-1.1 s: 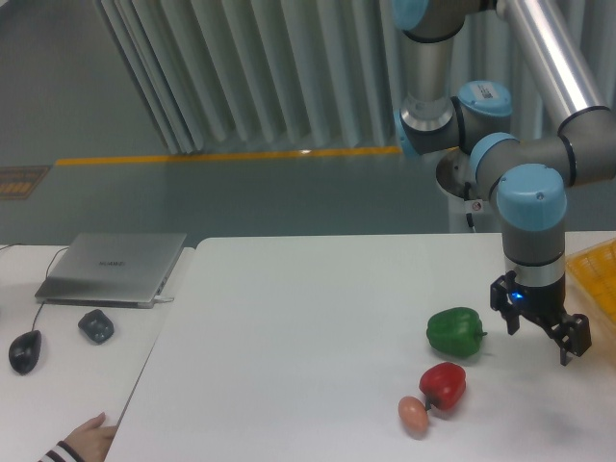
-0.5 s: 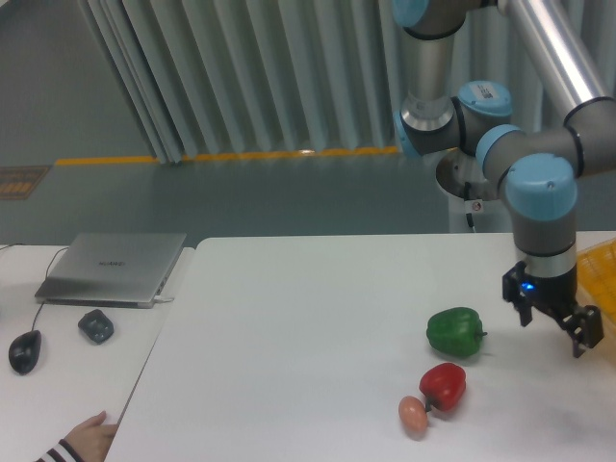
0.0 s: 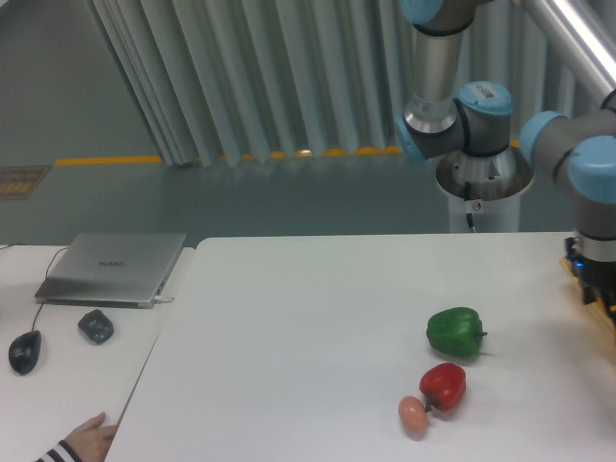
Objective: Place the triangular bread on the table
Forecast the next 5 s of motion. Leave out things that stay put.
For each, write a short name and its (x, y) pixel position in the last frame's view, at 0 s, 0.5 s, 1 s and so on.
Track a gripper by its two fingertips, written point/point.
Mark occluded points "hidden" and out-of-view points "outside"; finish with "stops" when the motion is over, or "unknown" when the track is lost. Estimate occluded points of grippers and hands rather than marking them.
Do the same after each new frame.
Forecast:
gripper: outside/(592, 301) outside outside outside outside outside outside outside outside outside (613, 333)/(608, 329)

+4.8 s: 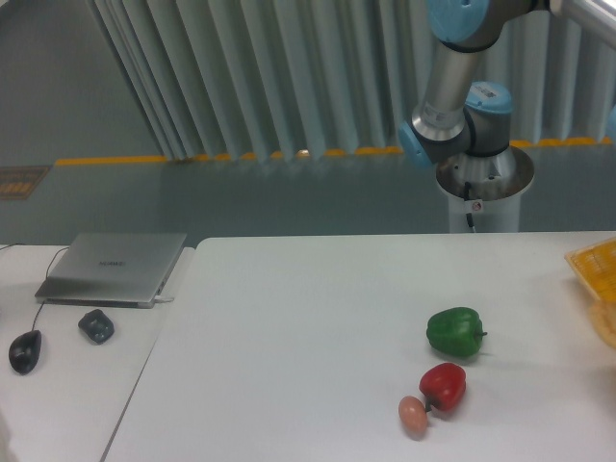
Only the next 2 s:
triangular bread: (612, 323) (570, 350) (539, 371) (546, 383) (552, 395)
gripper: outside (584, 346)/(579, 341) (554, 365)/(544, 357) (580, 380)/(533, 343) (603, 365)/(559, 328)

